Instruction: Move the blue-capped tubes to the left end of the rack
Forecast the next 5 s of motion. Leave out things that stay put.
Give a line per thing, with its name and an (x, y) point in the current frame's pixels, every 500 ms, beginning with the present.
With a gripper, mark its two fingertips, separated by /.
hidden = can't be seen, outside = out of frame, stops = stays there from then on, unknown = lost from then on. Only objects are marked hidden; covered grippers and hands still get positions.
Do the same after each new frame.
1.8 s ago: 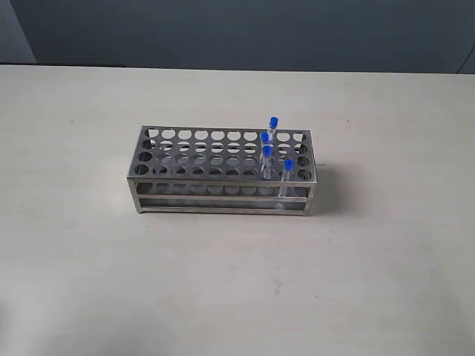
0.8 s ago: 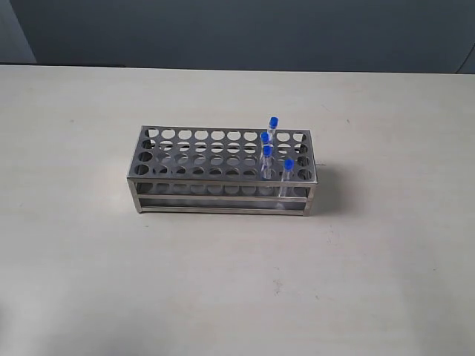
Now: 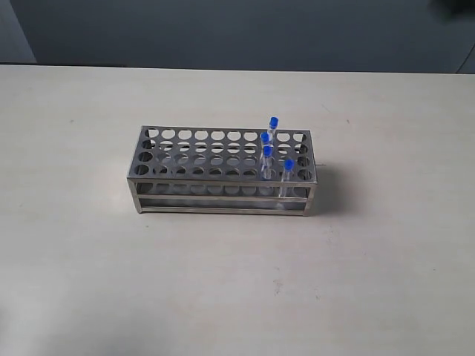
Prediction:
blue-capped clear tube: (285, 183) (285, 183) (287, 181) (288, 178) (287, 94) (188, 97) (155, 124) (145, 150) (138, 162) (142, 171) (145, 178)
robot's right gripper: outside (304, 142)/(322, 131) (268, 169)/(295, 152) (277, 162)/(284, 157) (292, 69)/(302, 63) (153, 73)/(162, 66) (119, 107)/(128, 101) (124, 135)/(132, 128) (110, 151)/(119, 144) (113, 130)/(134, 113) (245, 57)/(268, 46)

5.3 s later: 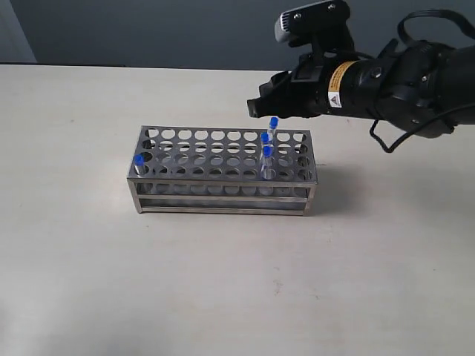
blue-capped clear tube: (271, 143) (271, 143) (271, 143) (271, 134) (248, 130) (210, 131) (171, 131) (156, 139) stops
robot's right gripper: (261, 88)/(282, 81) (253, 120)/(277, 112) (266, 115)/(290, 108) (265, 118)/(273, 115) (270, 52)/(280, 49) (152, 70)/(162, 65) (139, 92)/(148, 86) (137, 111)/(145, 106) (150, 88)/(170, 76) (213, 78)/(236, 65) (254, 128)/(283, 113)

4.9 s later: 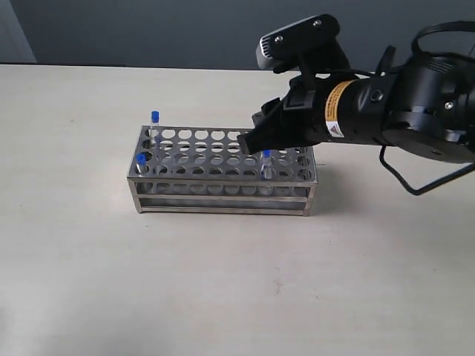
blue-capped clear tube: (266, 171) (266, 171) (268, 171) (271, 156) hidden (171, 95) (158, 119) (152, 142) (148, 151) stops
robot's right gripper: (254, 121)/(277, 108) (257, 150)/(281, 139) (252, 150)/(273, 142) (267, 138)/(276, 135) (257, 94)/(266, 90) (169, 57)/(179, 52) (139, 96)/(148, 89) (132, 122)/(140, 115) (120, 128)/(131, 119) (139, 92)/(162, 75) (200, 51)/(224, 39)

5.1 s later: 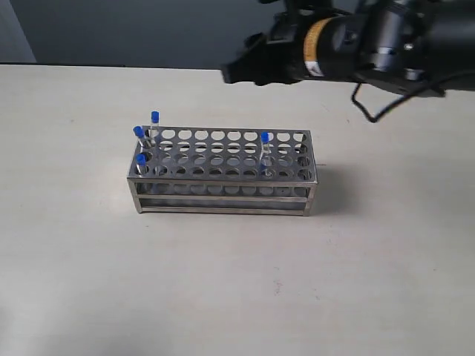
blue-capped clear tube: (266, 157) (266, 157) (266, 157) (256, 123) (202, 85) (143, 108) (140, 135) (142, 136) (151, 130) (145, 138) (145, 151)
robot's right gripper: (230, 57)/(256, 47) (249, 132)/(278, 118) (252, 141)/(272, 131) (259, 108)/(267, 104) (158, 53)/(168, 46) (123, 102)/(132, 95) (117, 119)/(126, 112) (119, 119)/(127, 111) (133, 111)/(141, 104) (123, 121)/(132, 114) (122, 137)/(134, 127)

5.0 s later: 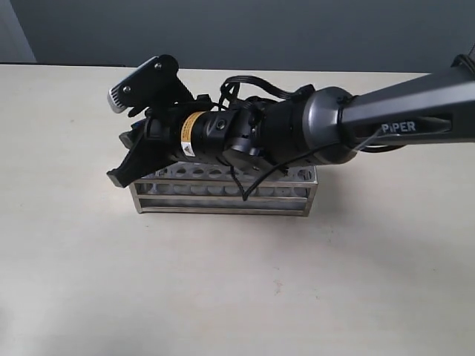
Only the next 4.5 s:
blue-capped clear tube: (145, 151) (145, 164) stops
robot's right gripper: (122, 137)/(134, 127) (206, 9)/(207, 9) (318, 121)/(318, 120) (414, 108)/(414, 108) outside outside outside outside stops

